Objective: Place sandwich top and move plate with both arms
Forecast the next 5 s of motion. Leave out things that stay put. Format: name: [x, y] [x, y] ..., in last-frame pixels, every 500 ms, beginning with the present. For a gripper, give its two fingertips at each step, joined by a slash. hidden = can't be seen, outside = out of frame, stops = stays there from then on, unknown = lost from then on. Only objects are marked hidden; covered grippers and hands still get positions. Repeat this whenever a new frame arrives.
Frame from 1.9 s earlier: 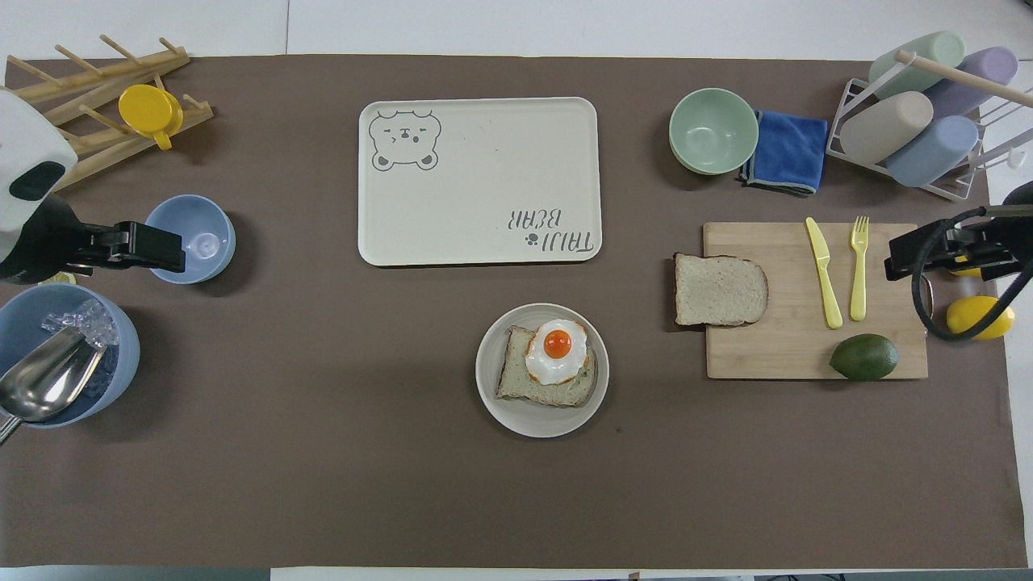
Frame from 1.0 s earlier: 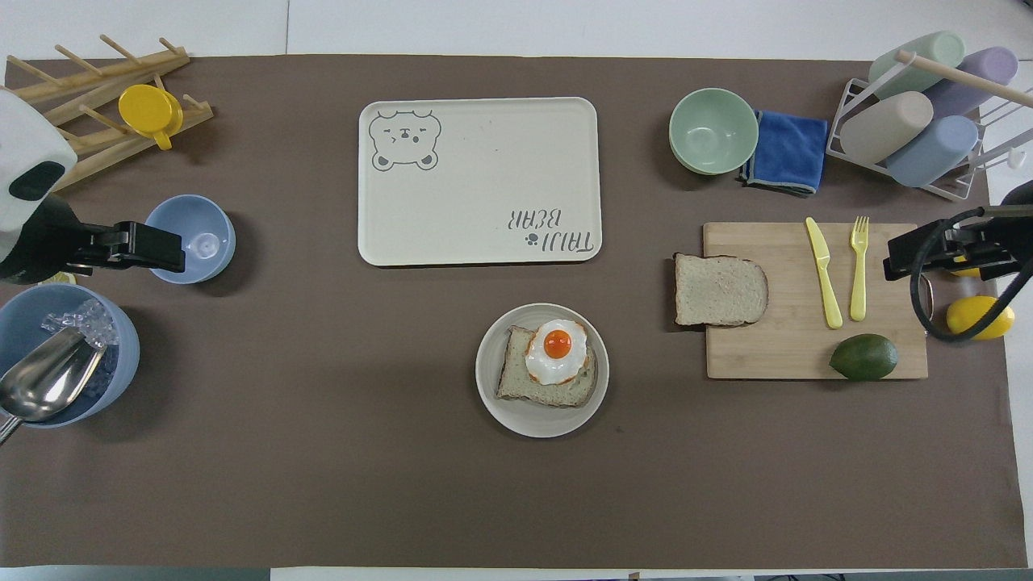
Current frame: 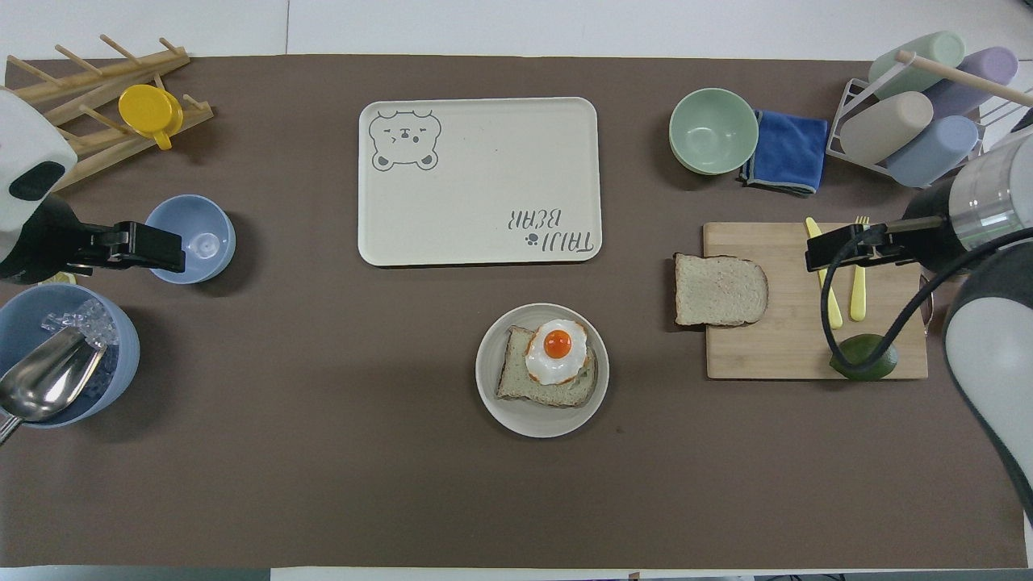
plain bread slice: [720, 290] [720, 290] hidden [720, 290] [720, 290] [721, 290] [688, 303] [584, 348] [560, 354] [558, 361] [544, 373]
robot's right gripper: [891, 253]/[810, 260] [777, 245]/[705, 265] [703, 261]/[644, 278] [713, 261]/[658, 281] [715, 272]/[661, 293] [713, 283]/[679, 297] [693, 287]/[684, 291] [569, 350]/[564, 352] [545, 352]/[540, 355] [546, 359]/[541, 361] [537, 372]/[531, 374]

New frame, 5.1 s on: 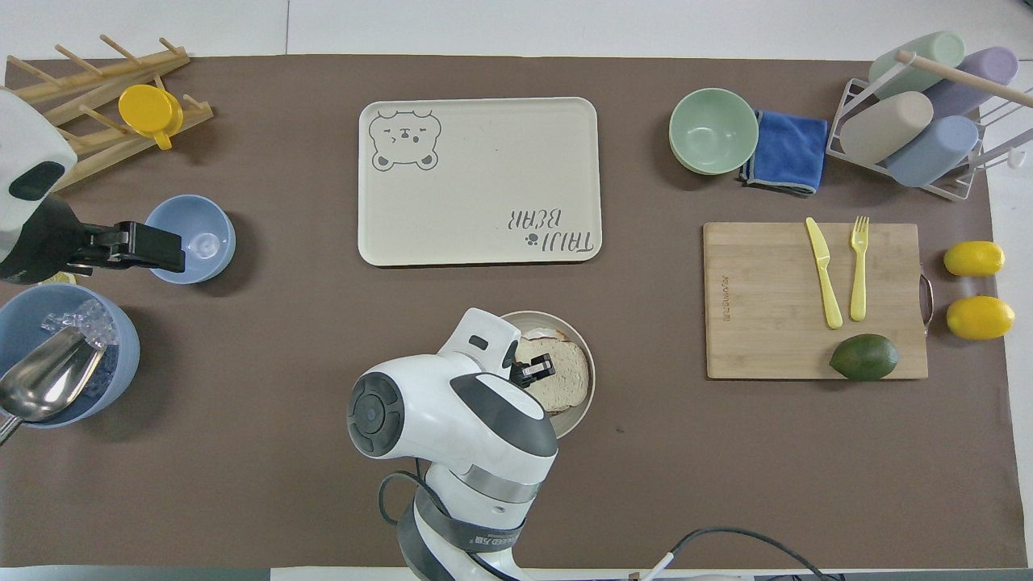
robot's left gripper: [172, 259]/[83, 263] [172, 259]/[83, 263] [172, 259]/[83, 263] [172, 259]/[83, 263] [172, 259]/[83, 263] [172, 259]/[83, 263] [172, 259]/[83, 264] [233, 270]/[149, 276] [356, 300]/[287, 308] [433, 331]/[373, 339] [461, 357]/[405, 362]
robot's right gripper: [536, 371]/[531, 373] [536, 360]/[497, 371] [622, 291]/[553, 296] [760, 273]/[678, 276] [895, 293]/[804, 298] [926, 282]/[836, 284] [937, 282]/[846, 282] [963, 281]/[872, 277] stops

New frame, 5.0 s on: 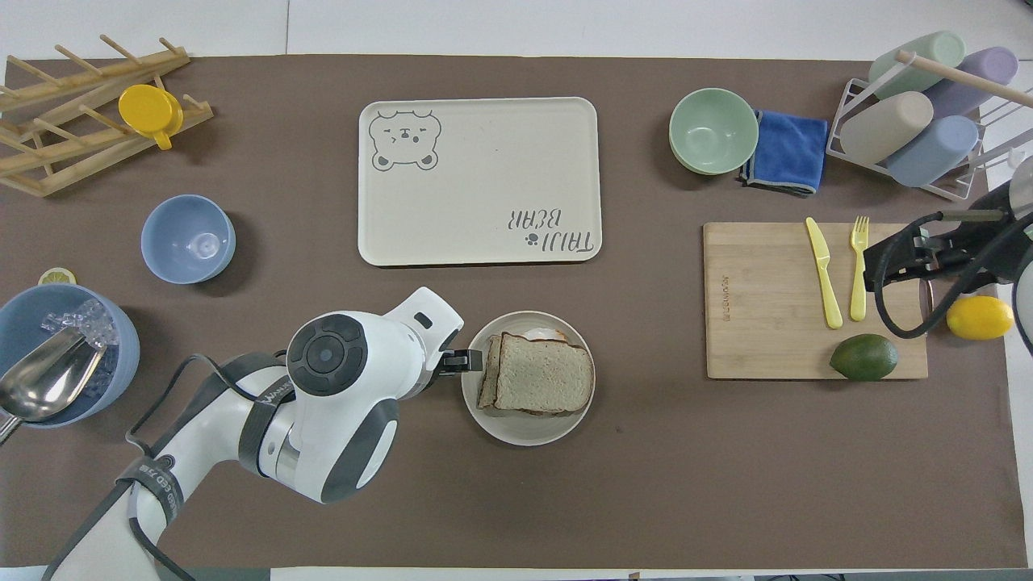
plain bread slice: [542, 374] [542, 374] [541, 374] [538, 372] [539, 371] [539, 363] [540, 354] [536, 332] [529, 280] [503, 217] [497, 169]
round white plate: [528, 378] [528, 378] [527, 377] [525, 375] [525, 373] [525, 366] [525, 357] [519, 338] [512, 290] [490, 228] [484, 182]
bread slice with fried egg: [531, 373] [531, 373] [530, 372] [527, 370] [526, 370] [526, 363] [527, 354] [522, 334] [513, 286] [488, 225] [484, 179]
robot's left gripper: [464, 358]/[408, 363] [467, 362]/[422, 365] [472, 365]/[436, 367] [467, 365]/[454, 366] [465, 365]/[461, 365] [463, 360]/[460, 360] [466, 357]/[463, 357] [457, 337]/[454, 338] [448, 302]/[445, 303] [420, 241]/[418, 242] [422, 198]/[419, 200]

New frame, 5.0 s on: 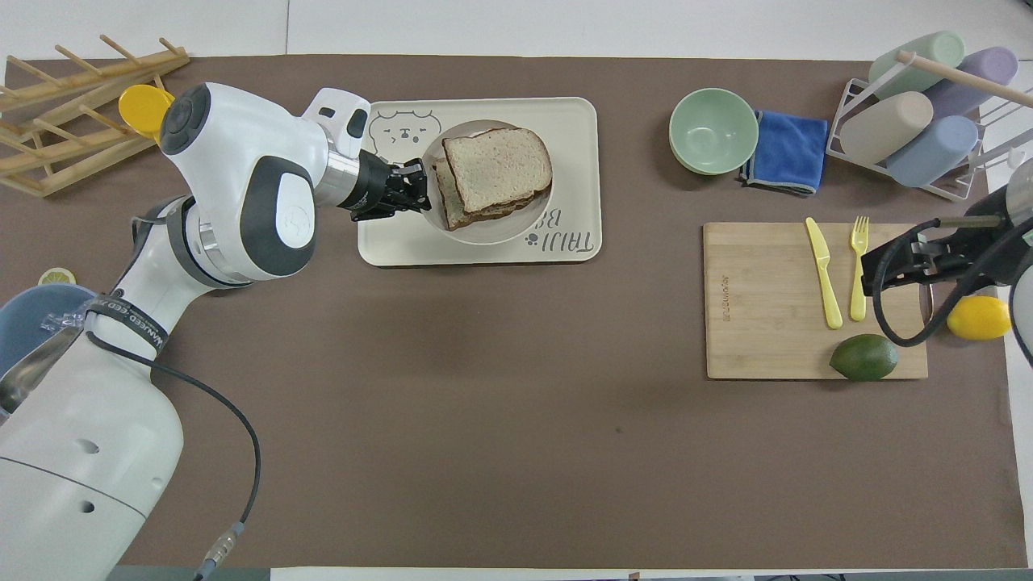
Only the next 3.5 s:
robot's left gripper: [422, 199]/[419, 200] [422, 193]/[419, 194] [423, 202]/[420, 203] [394, 179]/[356, 194] [297, 171]/[234, 186] [194, 208]/[114, 223] [180, 275]/[93, 280] [182, 273]/[97, 277]

